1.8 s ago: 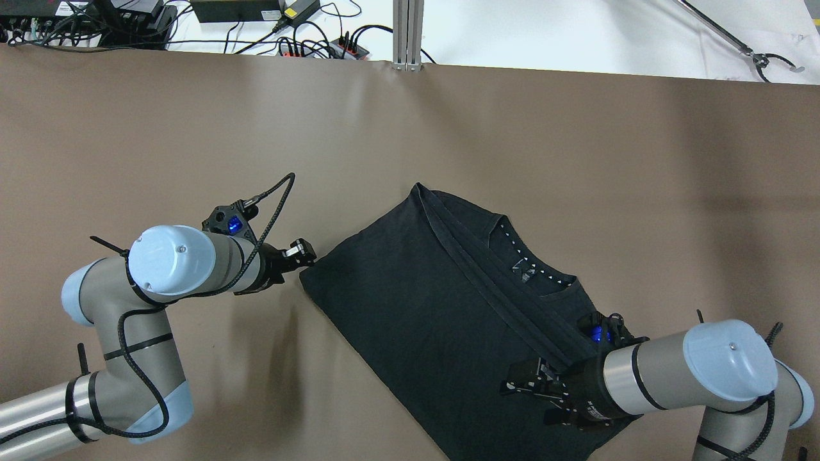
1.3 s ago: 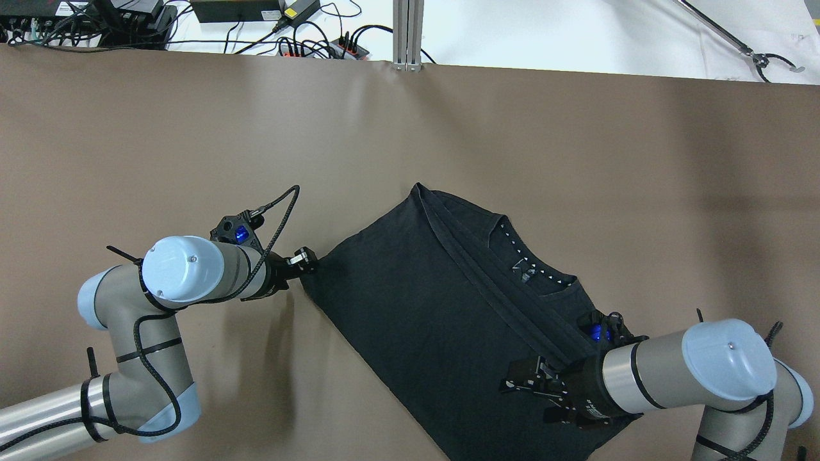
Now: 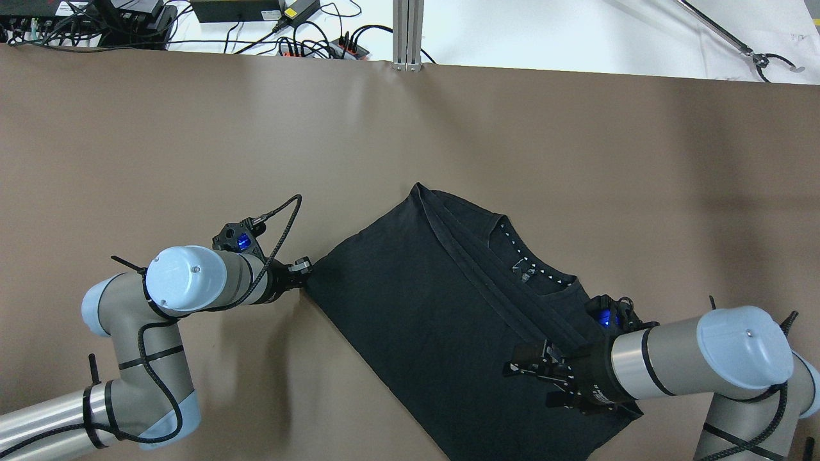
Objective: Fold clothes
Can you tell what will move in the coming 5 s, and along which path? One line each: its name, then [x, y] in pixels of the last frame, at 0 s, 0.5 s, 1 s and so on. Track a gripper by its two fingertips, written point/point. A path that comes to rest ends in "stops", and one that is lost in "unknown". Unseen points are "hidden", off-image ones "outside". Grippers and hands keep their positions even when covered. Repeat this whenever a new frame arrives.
black T-shirt: [470, 328] [458, 319] [419, 294] [406, 262] [404, 257] [404, 257] [404, 257] [404, 257] [404, 258] [406, 259] [416, 278]
robot's left gripper: [302, 282]/[304, 281] [293, 259]/[294, 259] [288, 182]/[288, 182] [340, 113]/[340, 113] [341, 106]/[356, 100] [314, 112]/[350, 98] [293, 123]/[331, 111] [284, 132]/[321, 122] [284, 134]/[321, 123] [285, 137]/[322, 125] [294, 143]/[331, 131]
robot's right gripper: [502, 374]/[542, 402] [504, 369]/[544, 398] [506, 363]/[545, 392] [509, 348]/[547, 377] [507, 340]/[544, 369] [470, 321]/[513, 340] [442, 337]/[490, 325] [429, 354]/[469, 334] [432, 362]/[455, 350] [446, 354]/[447, 354] [487, 398]/[487, 398]

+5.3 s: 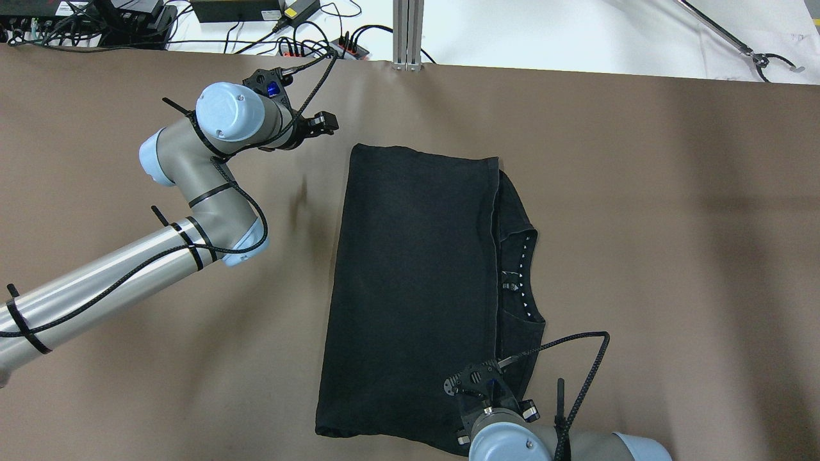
robot's left gripper: [294, 143]/[331, 131] [295, 142]/[332, 130] [296, 141]/[333, 129] [299, 140]/[335, 127] [303, 145]/[339, 132] [303, 148]/[340, 135] [306, 153]/[342, 140] [307, 155]/[343, 143] [316, 164]/[352, 149] [305, 270]/[341, 246] [295, 387]/[332, 362]
robot's right gripper: [489, 418]/[491, 417] [481, 400]/[504, 394] [451, 383]/[493, 414] [461, 390]/[485, 424] [472, 402]/[494, 435] [475, 415]/[497, 445] [485, 412]/[504, 436] [489, 417]/[491, 419] [484, 407]/[486, 409] stops

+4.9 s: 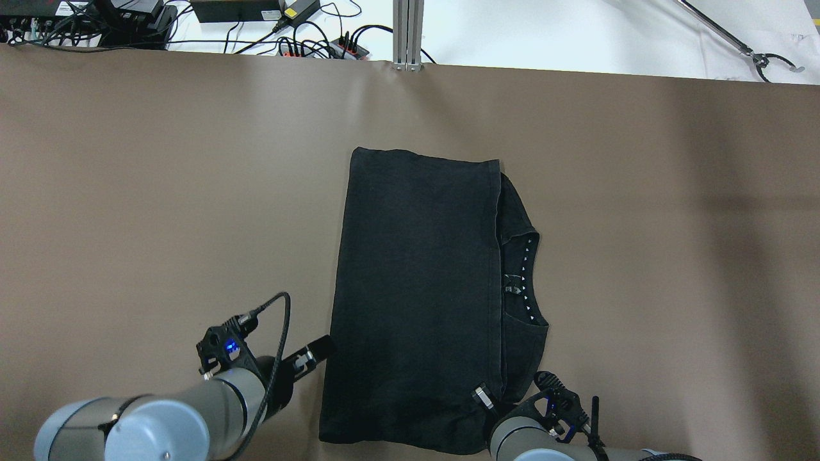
black T-shirt: [429, 302] [429, 302] [429, 302] [429, 302] [429, 300] [430, 297] [431, 291] [436, 253] [442, 218] [448, 206] [450, 204]
robot's left gripper: [295, 372]/[332, 346] [302, 418]/[334, 396] [310, 436]/[335, 420] [314, 436]/[333, 424] [323, 433]/[336, 425] [330, 428]/[330, 427] [330, 391]/[331, 391] [353, 240]/[353, 240] [364, 146]/[364, 146] [334, 118]/[347, 110] [307, 112]/[342, 94]
robot's right gripper: [489, 408]/[491, 410] [488, 407]/[490, 409] [488, 406]/[490, 408] [489, 404]/[490, 406] [489, 401]/[491, 403] [489, 399]/[491, 401] [490, 378]/[491, 380] [506, 274]/[507, 277] [506, 185]/[507, 187] [504, 126]/[521, 135] [505, 118]/[545, 133]

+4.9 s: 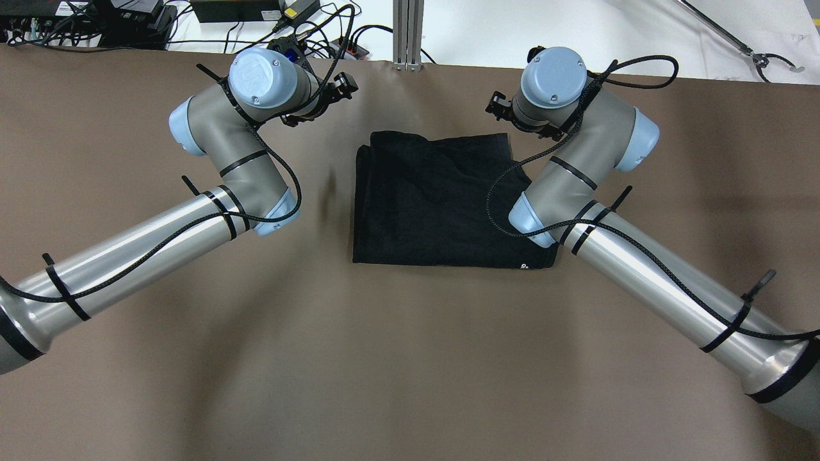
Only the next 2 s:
robot's left gripper: [314, 115]/[348, 96] [235, 90]/[277, 88] [52, 66]/[101, 86] outside outside
robot's right gripper: [500, 116]/[538, 132] [568, 124]/[611, 121] [697, 122]/[743, 102] outside outside

